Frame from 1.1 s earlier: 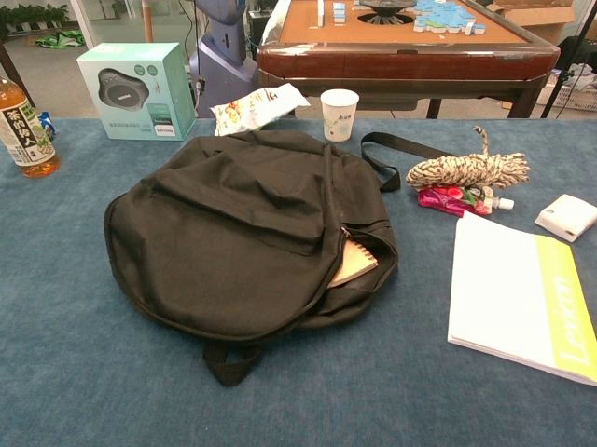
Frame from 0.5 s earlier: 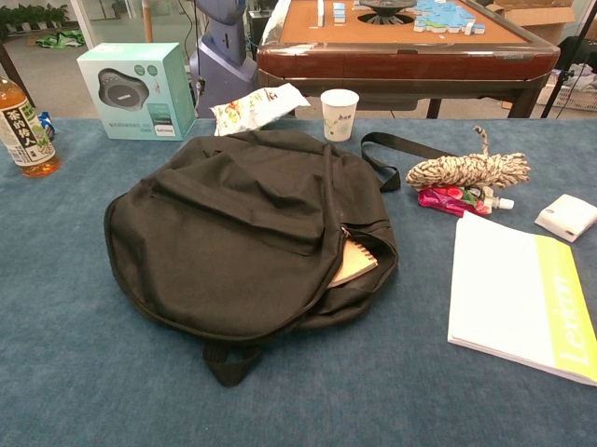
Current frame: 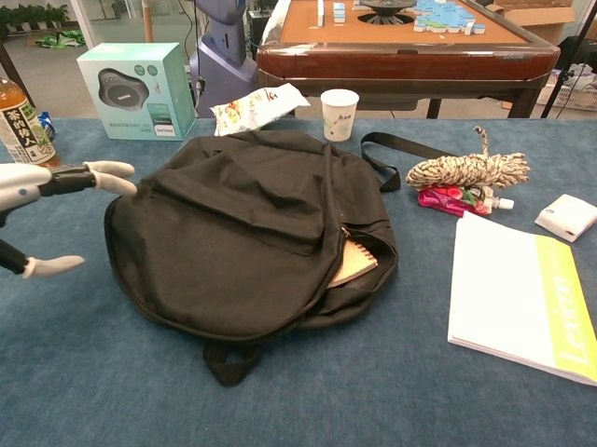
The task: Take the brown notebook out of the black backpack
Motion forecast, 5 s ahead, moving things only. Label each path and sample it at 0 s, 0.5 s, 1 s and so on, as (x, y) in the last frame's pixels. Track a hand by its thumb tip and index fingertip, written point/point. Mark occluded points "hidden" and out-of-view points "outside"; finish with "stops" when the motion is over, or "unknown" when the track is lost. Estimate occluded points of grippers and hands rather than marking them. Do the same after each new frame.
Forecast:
black backpack: (252, 237) (254, 237) (259, 236) (260, 233) (258, 228) (259, 221) (261, 220) (260, 219) stops
left robot hand: (84, 260)/(136, 191) (151, 275)/(209, 216) (172, 272)/(191, 253) (184, 212)/(193, 222) (209, 154)/(215, 162) (232, 115)/(235, 125) (239, 110)/(242, 119) (233, 107)/(237, 116) (228, 106)/(232, 115) (224, 106)/(228, 115) (221, 105)/(226, 114)
right robot hand: outside outside outside outside outside (555, 212)/(499, 206) (394, 244)/(358, 232) (335, 292)/(306, 250) (319, 300)/(289, 253) (312, 304)/(282, 256) (306, 302)/(277, 255)

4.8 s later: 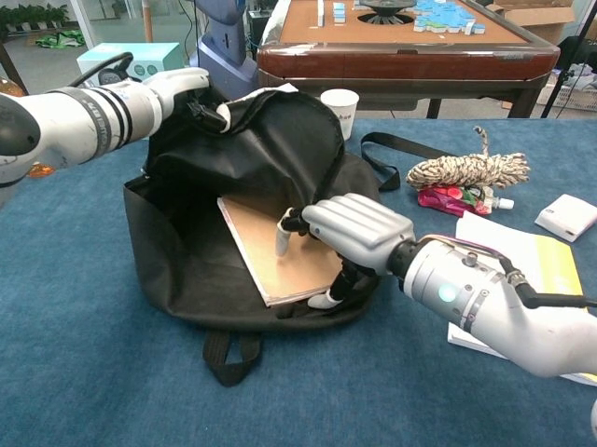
black backpack: (257, 217) (256, 216) (254, 214) (255, 211) (255, 207) (254, 207) (254, 217) (257, 228) (257, 232) (250, 234) (250, 234)
brown spiral notebook: (297, 234) (295, 233) (293, 221) (292, 200) (297, 191) (322, 208) (478, 135) (556, 126) (506, 162) (455, 186) (393, 191)
left robot hand: (222, 105)/(227, 115) (219, 104)/(224, 114) (216, 104)/(221, 114) (216, 101)/(221, 110) (211, 89)/(216, 99) (205, 92)/(212, 102) (208, 112)/(216, 119) (215, 142)/(229, 132) (195, 142)/(203, 80) (164, 133)/(172, 72) (149, 147)/(160, 80)
right robot hand: (309, 303)/(280, 255) (302, 302)/(273, 255) (291, 270)/(268, 245) (290, 228)/(271, 212) (299, 202)/(289, 191) (356, 128)/(336, 126) (552, 2)/(522, 0) outside (560, 31)/(537, 11) (484, 79)/(465, 67) (409, 125)/(381, 69)

